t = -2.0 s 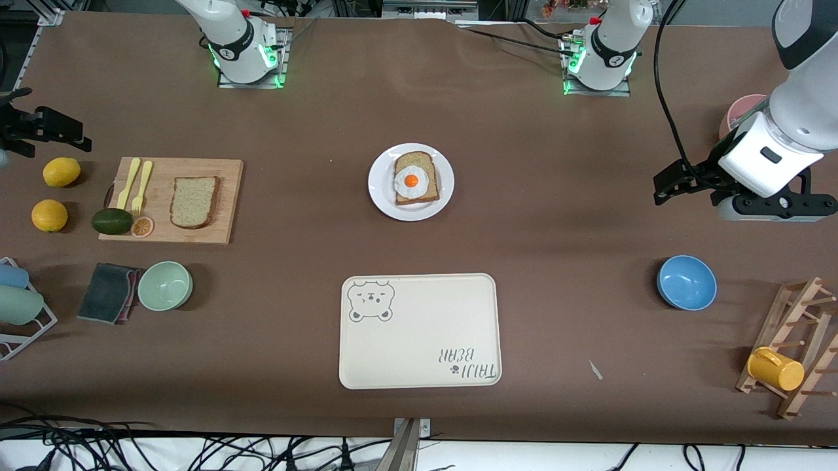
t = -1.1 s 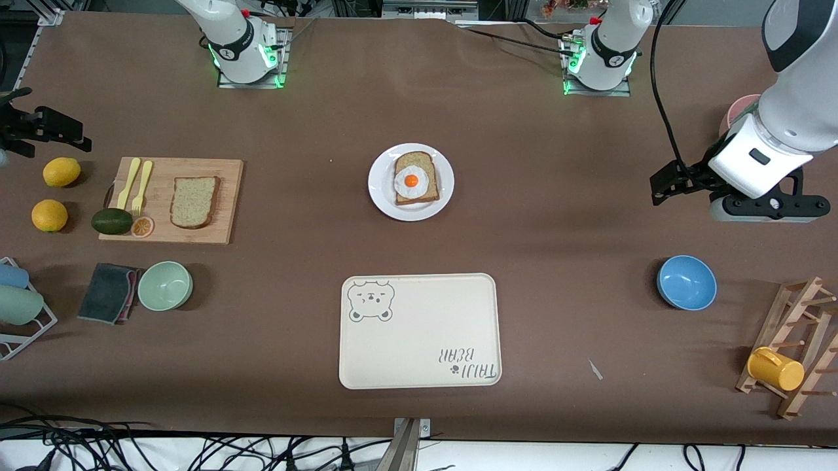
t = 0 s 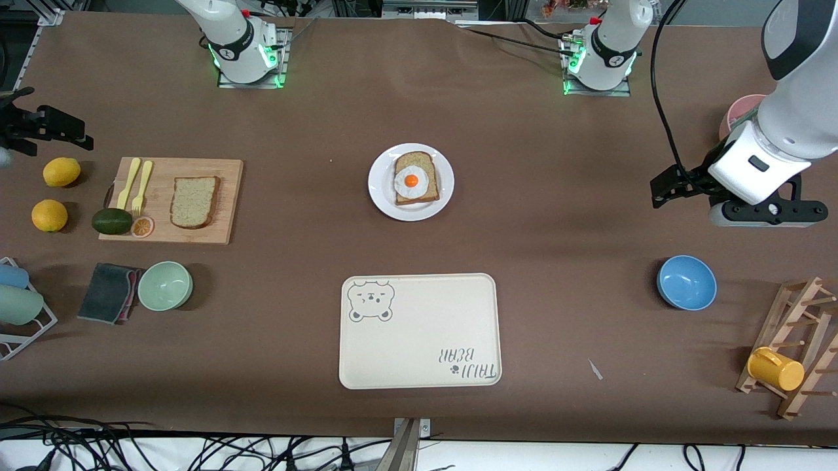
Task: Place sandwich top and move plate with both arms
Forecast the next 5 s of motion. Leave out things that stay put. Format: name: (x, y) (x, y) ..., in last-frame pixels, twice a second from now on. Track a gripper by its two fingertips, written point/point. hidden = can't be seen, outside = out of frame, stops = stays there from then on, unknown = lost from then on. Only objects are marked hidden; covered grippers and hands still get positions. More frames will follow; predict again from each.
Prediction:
robot's left gripper: (655, 202)/(708, 203) (655, 202)/(708, 203) (655, 201)/(708, 201) (656, 196)/(707, 196) (663, 196)/(714, 194) (663, 196)/(713, 195) (668, 194)/(718, 192) (665, 193)/(715, 190) (683, 180)/(732, 177) (691, 173)/(738, 169) (685, 174)/(728, 171)
robot's right gripper: (37, 150)/(89, 145) (40, 151)/(92, 145) (41, 151)/(93, 145) (59, 166)/(109, 160) (102, 186)/(149, 184) (153, 201)/(193, 202) (174, 216)/(208, 220) (181, 218)/(210, 223) (193, 219)/(207, 221) stops

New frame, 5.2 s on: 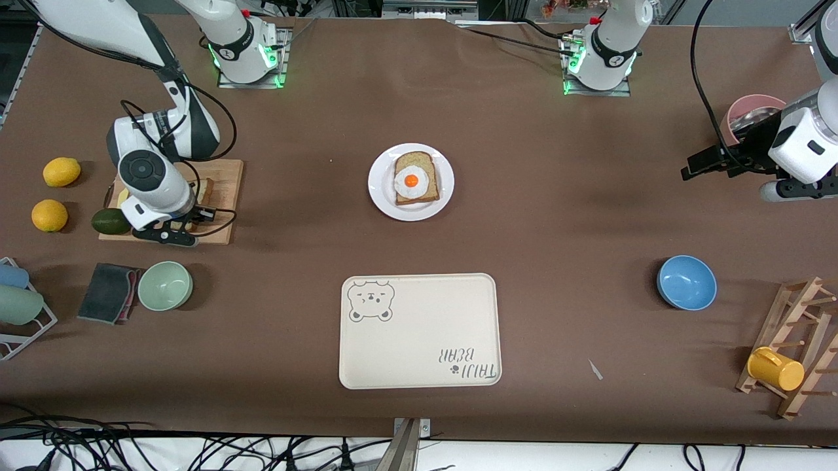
plain bread slice: (194, 201) (243, 191) (291, 182) hidden hidden hidden (414, 182) stops
robot's left gripper: (684, 175)/(726, 172) (694, 177)/(730, 176) (688, 181)/(716, 182) (676, 183)/(696, 187) (668, 181)/(682, 186) (656, 178)/(664, 185) (640, 167)/(641, 180) (625, 164)/(627, 179) (574, 165)/(579, 179) (529, 159)/(535, 173) (519, 157)/(524, 170)
robot's right gripper: (190, 221)/(195, 221) (213, 218)/(217, 219) (299, 200)/(304, 201) (379, 184)/(383, 185) (412, 187)/(416, 187) (416, 188)/(434, 189) (399, 195)/(436, 199) (307, 209)/(350, 211) (187, 214)/(234, 213) (63, 159)/(116, 160) (10, 141)/(62, 140)

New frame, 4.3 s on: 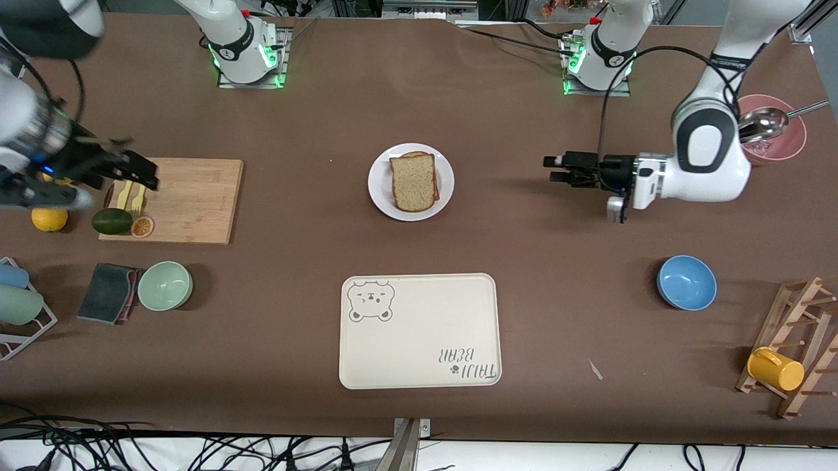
robot's left gripper: (544, 162)/(550, 176) (525, 157)/(531, 171) (505, 157)/(512, 171) (472, 162)/(481, 176) (452, 161)/(463, 173) (447, 169)/(459, 179) (441, 171)/(452, 180) (440, 172)/(447, 178) (441, 175)/(445, 177) stops
robot's right gripper: (105, 185)/(156, 187) (19, 135)/(69, 139) (22, 151)/(72, 148) (47, 152)/(97, 150) (46, 151)/(97, 149) (49, 151)/(100, 149) (53, 150)/(104, 147) (51, 148)/(103, 146) stops

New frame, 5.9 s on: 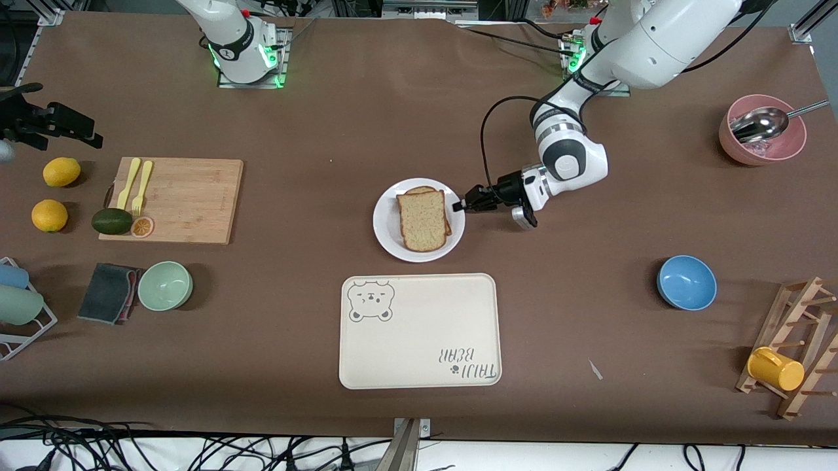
plain bread slice: (423, 220) (433, 254) (446, 297) (441, 321) (440, 329) stops
white round plate: (419, 220) (429, 253) (442, 294) (438, 317) (436, 325) stops
browned bread slice: (426, 215) (436, 246) (448, 286) (443, 308) (441, 316) stops
robot's left gripper: (453, 209)/(454, 209) (463, 238)/(464, 238) (475, 274)/(476, 274) (470, 300)/(470, 299) (463, 301)/(464, 300) (463, 304)/(467, 302) (468, 308)/(473, 305) (470, 308)/(480, 304) (475, 295)/(489, 291) (491, 282)/(510, 280) (527, 284)/(551, 286)

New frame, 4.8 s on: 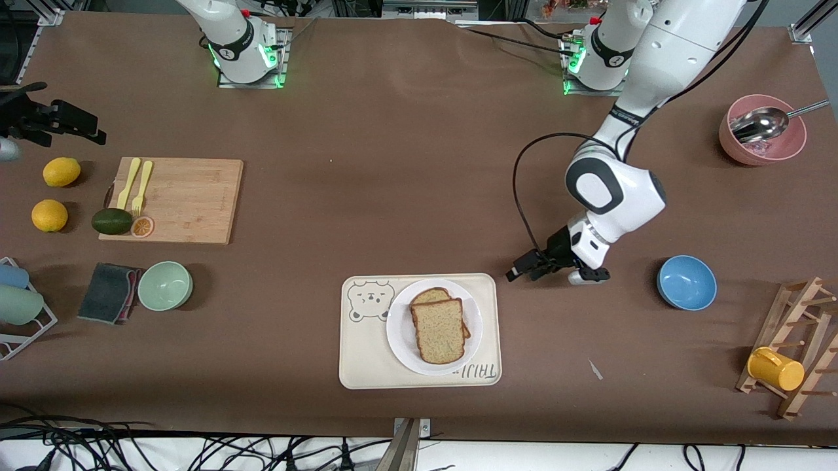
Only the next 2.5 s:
robot's left gripper: (508, 279)/(530, 279) (565, 282)/(591, 289) (600, 263)/(630, 271) (648, 230)/(689, 233) (688, 183)/(737, 179) (713, 164)/(763, 157)

